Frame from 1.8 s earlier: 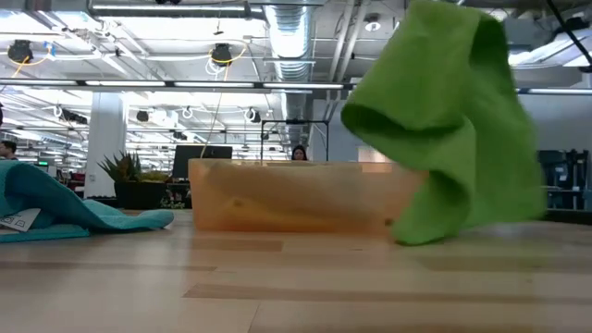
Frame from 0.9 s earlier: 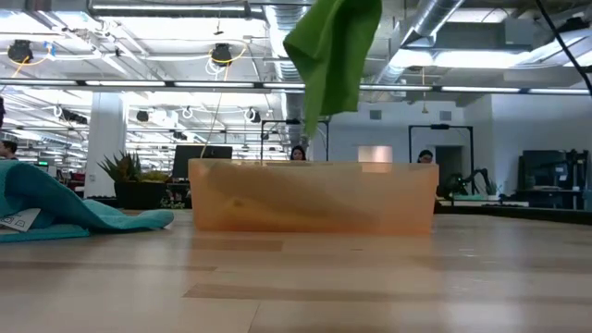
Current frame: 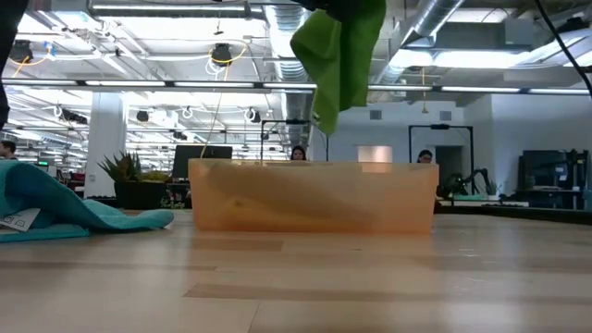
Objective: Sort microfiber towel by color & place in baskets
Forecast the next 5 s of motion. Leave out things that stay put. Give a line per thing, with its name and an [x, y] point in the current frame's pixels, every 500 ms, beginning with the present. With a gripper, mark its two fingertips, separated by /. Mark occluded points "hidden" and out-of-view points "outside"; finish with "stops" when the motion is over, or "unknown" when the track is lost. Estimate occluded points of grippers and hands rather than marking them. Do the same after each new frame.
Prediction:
green microfiber towel: [341, 44] [359, 46] [351, 48] [352, 51] [348, 51] [350, 56] [353, 66] [358, 68] [352, 68] [322, 81] [234, 90]
robot's left gripper: outside/[357, 3] [333, 19]/[344, 24] [330, 34]/[342, 37] [325, 57]/[337, 61] [329, 53]/[338, 55] [327, 54]/[327, 55] [317, 40]/[317, 40] [300, 17]/[300, 17] [291, 7]/[291, 7] outside outside
robot's right gripper: outside outside outside outside outside outside [364, 0]/[365, 0] [367, 4]/[367, 4] [364, 3]/[365, 4] [363, 4]/[366, 7] outside

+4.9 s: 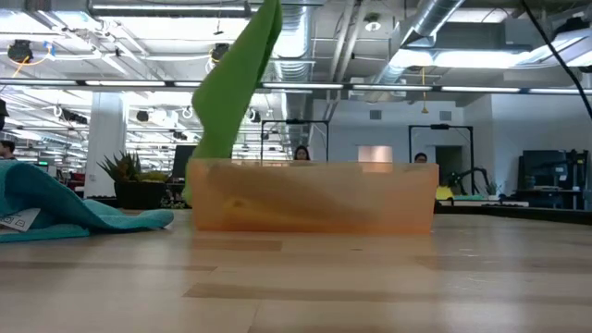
green microfiber towel: [232, 91] [240, 85] [247, 80] [275, 75] [265, 63] [257, 52] [252, 41] [249, 33] [250, 32] [265, 44] [293, 60]
robot's left gripper: [276, 2]/[276, 2] outside outside outside outside outside outside outside outside outside outside
robot's right gripper: outside [315, 4]/[318, 7] [287, 3]/[294, 8] [279, 1]/[286, 7] [277, 38]/[281, 41] [272, 46]/[275, 48] [271, 44]/[274, 47] [271, 44]/[274, 47] [272, 45]/[274, 47] [304, 47]/[304, 47] [352, 25]/[352, 25]

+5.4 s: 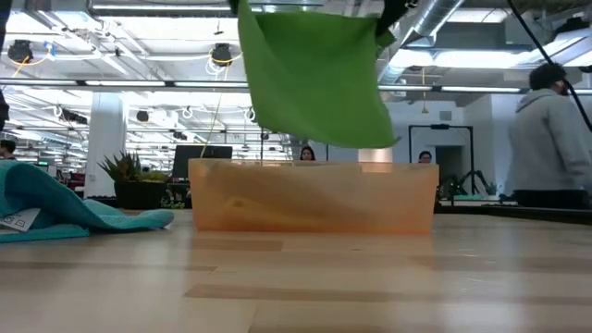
green microfiber towel: [316, 79] [319, 105] [308, 122] [303, 135] [304, 141] [303, 142] [302, 150] [307, 159] [319, 160] [321, 151] [313, 143]
robot's left gripper: [239, 11]/[239, 11] [230, 50]/[230, 50] [226, 63]/[226, 63] [230, 84]/[230, 84] [231, 90]/[231, 90] [235, 92]/[235, 92] [228, 93]/[228, 93] [221, 113]/[221, 113] [230, 105]/[230, 105] [243, 96]/[243, 96] [247, 84]/[247, 84]
robot's right gripper: [376, 36]/[376, 36] [384, 53]/[384, 53] [369, 74]/[369, 73] [368, 81]/[368, 81] [367, 90]/[367, 90] [358, 89]/[358, 89] [367, 93]/[367, 93] [375, 121]/[375, 121] [400, 110]/[400, 110] [396, 100]/[396, 100] [369, 88]/[369, 88]

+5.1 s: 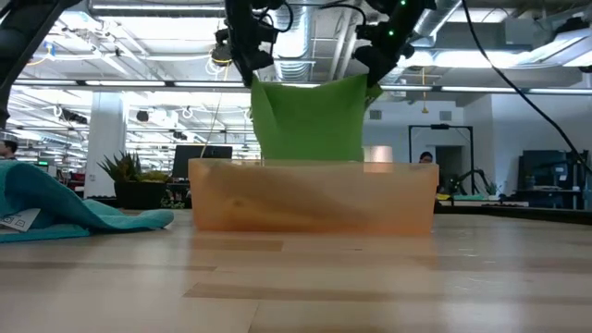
green microfiber towel: [312, 142] [318, 159] [323, 174] [328, 188] [327, 189] [327, 191] [327, 199] [327, 204] stops
robot's left gripper: [247, 81]/[247, 81] [244, 109]/[244, 109] [233, 134]/[233, 134] [230, 157]/[230, 157] [241, 163]/[241, 163] [226, 175]/[226, 175] [223, 178]/[223, 178] [221, 166]/[221, 166] [264, 180]/[265, 182] [274, 187]/[274, 189] [271, 200]/[270, 204]
robot's right gripper: [368, 85]/[368, 85] [381, 121]/[382, 121] [401, 141]/[401, 141] [417, 163]/[417, 163] [404, 164]/[404, 164] [419, 164]/[419, 164] [417, 163]/[416, 163] [421, 160]/[418, 161] [413, 158]/[411, 159] stops

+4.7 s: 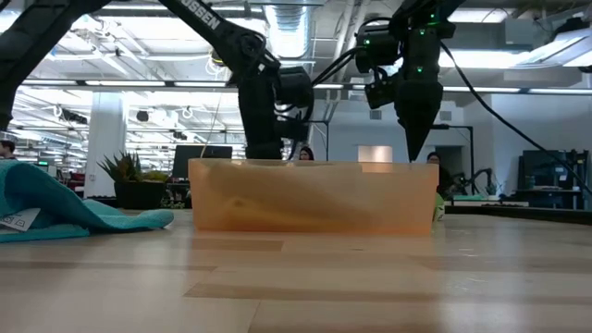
robot's left gripper: [274, 190]/[274, 194] [275, 195]/[274, 198] [263, 179]/[263, 179] [238, 176]/[238, 176] [232, 179]/[233, 180] [220, 176]/[223, 178] [206, 173]/[210, 164] [207, 179]/[211, 171] [206, 179]/[211, 171] [207, 178]/[212, 170] [217, 172]/[221, 163]
robot's right gripper: [413, 158]/[412, 159] [413, 158]/[412, 159] [413, 158]/[412, 159] [413, 158]/[412, 159] [413, 158]/[412, 159] [413, 155]/[415, 158] [428, 153]/[431, 164] [420, 169]/[426, 178] [426, 189]/[430, 197] [422, 198]/[423, 198] [395, 172]/[395, 173]

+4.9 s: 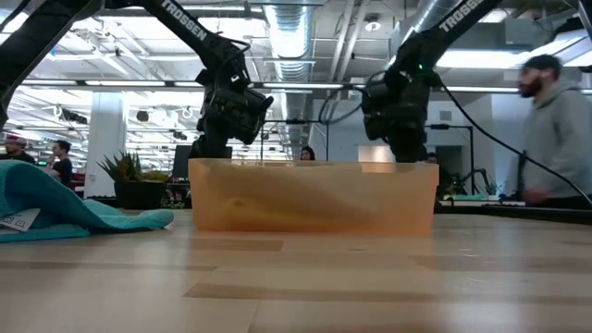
green microfiber towel: [324, 201] [323, 192] [326, 185] stops
robot's left gripper: [213, 171]/[217, 162] [223, 173]/[225, 164] [247, 172]/[246, 163] [309, 152]/[308, 146] [327, 156]/[327, 149] [321, 166]/[321, 159] [297, 180]/[296, 173] [325, 167]/[323, 161] [283, 192]/[281, 183] [227, 200]/[224, 192] [208, 212]/[207, 202]
robot's right gripper: [400, 179]/[400, 180] [380, 146]/[380, 146] [365, 127]/[366, 128] [361, 122]/[361, 123] stops

